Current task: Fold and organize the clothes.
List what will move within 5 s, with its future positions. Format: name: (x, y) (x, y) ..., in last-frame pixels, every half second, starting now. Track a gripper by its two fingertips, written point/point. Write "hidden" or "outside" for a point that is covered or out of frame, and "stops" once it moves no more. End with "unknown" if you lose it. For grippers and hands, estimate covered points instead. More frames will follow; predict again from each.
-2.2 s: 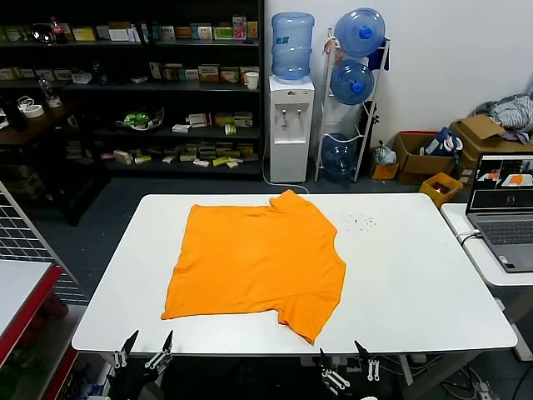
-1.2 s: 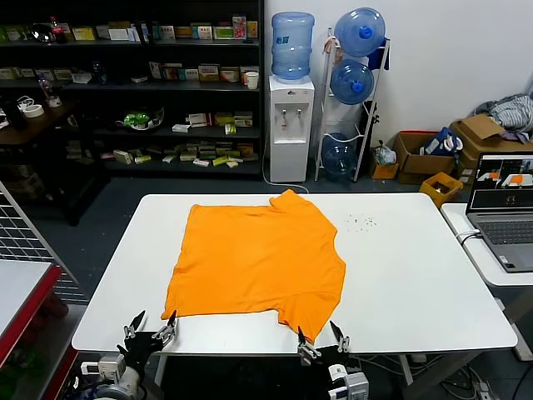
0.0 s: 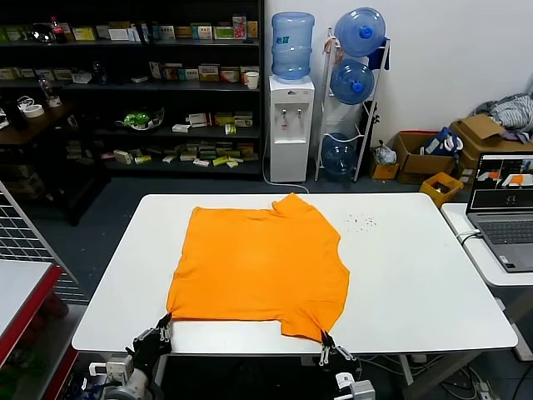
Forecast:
orange T-shirt: (261, 266) (264, 266) (267, 265) (270, 265) (270, 264) (271, 264) (271, 264) (271, 264) (271, 264) (272, 272) (274, 284)
left gripper: (169, 313)/(172, 313) (173, 301)/(175, 301) (177, 289)/(179, 289) (181, 277)/(183, 277) (180, 276)/(186, 276) (168, 288)/(190, 289) (167, 302)/(194, 301) (172, 301)/(191, 301) (177, 301)/(188, 300) (178, 308)/(184, 307) (175, 321)/(179, 320)
right gripper: (321, 330)/(324, 330) (328, 310)/(330, 310) (334, 289)/(337, 289) (340, 269)/(343, 269) (326, 261)/(335, 259) (324, 270)/(348, 265) (337, 289)/(365, 284) (341, 290)/(361, 288) (345, 291)/(358, 291) (355, 303)/(364, 303) (370, 321)/(375, 321)

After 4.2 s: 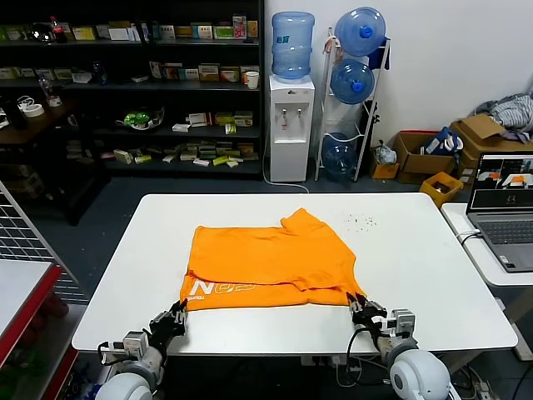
orange T-shirt: (271, 264) (273, 277) (275, 289) (276, 295) (276, 296) stops
left gripper: (179, 301)/(187, 299) (177, 313)/(182, 312) (174, 326)/(178, 326) (174, 313)/(182, 313) (176, 284)/(191, 284) (178, 255)/(201, 255) (182, 249)/(205, 250) (187, 249)/(208, 251) (195, 248)/(203, 248) (195, 246)/(198, 246) (195, 253)/(198, 254)
right gripper: (346, 292)/(356, 292) (361, 310)/(368, 310) (376, 328)/(380, 328) (367, 313)/(370, 314) (343, 276)/(347, 278) (318, 238)/(323, 243) (308, 234)/(315, 234) (301, 238)/(311, 231) (307, 236)/(311, 232) (316, 234)/(318, 232) (329, 244)/(332, 243)

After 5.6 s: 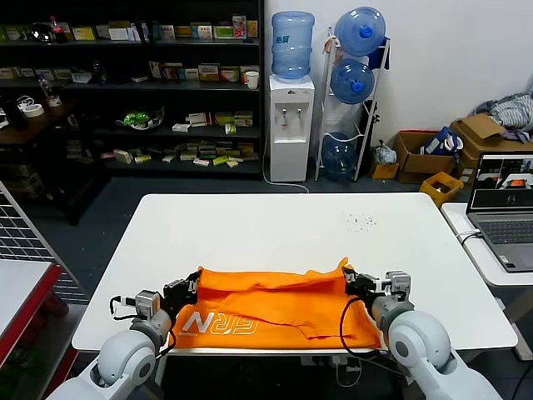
orange T-shirt: (276, 309) (276, 315) (275, 317) (274, 317) (273, 316) (271, 315) (237, 310) (183, 302) (178, 299) (196, 297) (200, 297)
left gripper: (200, 270)/(202, 271) (193, 276)/(196, 277) (186, 284)/(199, 285) (176, 293)/(203, 295) (182, 300)/(203, 300) (187, 298)/(195, 298) (156, 290)/(160, 291) (102, 278)/(105, 279) (124, 276)/(127, 277) (190, 275)/(192, 277) (214, 271)/(218, 273)
right gripper: (342, 267)/(345, 267) (349, 288)/(351, 287) (346, 298)/(361, 296) (341, 305)/(372, 303) (341, 307)/(374, 306) (340, 306)/(372, 305) (335, 303)/(367, 302) (328, 299)/(359, 296) (327, 302)/(358, 300) (328, 308)/(360, 307) (327, 309)/(359, 307)

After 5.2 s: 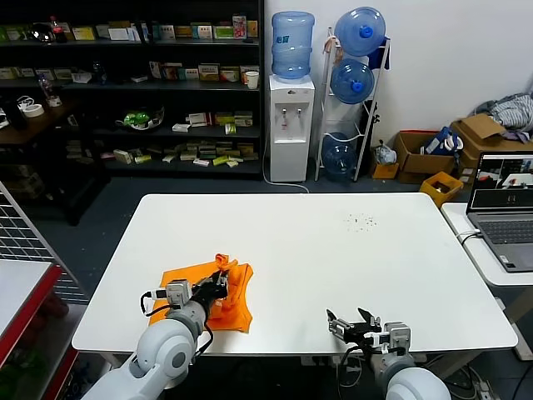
orange T-shirt: (202, 297) (202, 297) (202, 298) (202, 298) (202, 298) (201, 298) (193, 295) (162, 288) (128, 282) (154, 281) (192, 280)
left gripper: (223, 270)/(228, 272) (185, 278)/(202, 278) (147, 286)/(175, 285) (152, 290)/(173, 290) (157, 294)/(172, 294) (163, 291)/(166, 292) (156, 280)/(159, 281) (131, 262)/(134, 264) (105, 258)/(108, 259) (161, 266)/(164, 268) (224, 271)/(226, 272)
right gripper: (326, 309)/(358, 308) (326, 310)/(357, 308) (325, 310)/(356, 308) (326, 311)/(357, 309) (326, 312)/(357, 310) (326, 312)/(357, 311) (326, 311)/(357, 310) (327, 308)/(358, 306) (330, 308)/(362, 306) (336, 313)/(369, 313) (342, 318)/(375, 320)

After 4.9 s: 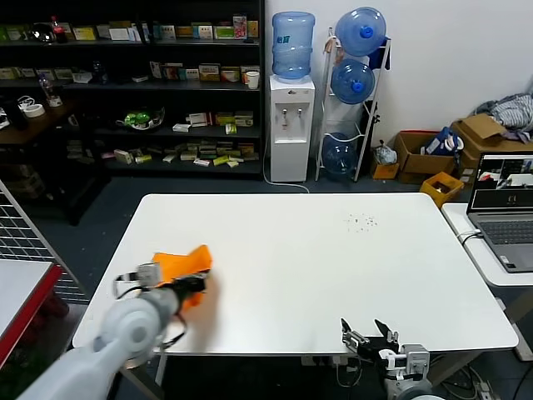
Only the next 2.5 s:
orange T-shirt: (175, 280) (259, 278) (279, 281) stops
left gripper: (206, 273)/(208, 274) (297, 263)/(299, 266) (319, 261)/(321, 264) (261, 264)/(275, 267) (204, 267)/(228, 270) (157, 270)/(191, 273)
right gripper: (341, 317)/(375, 319) (344, 320)/(377, 322) (346, 308)/(380, 308) (357, 299)/(392, 298) (368, 290)/(405, 288) (377, 283)/(415, 280)

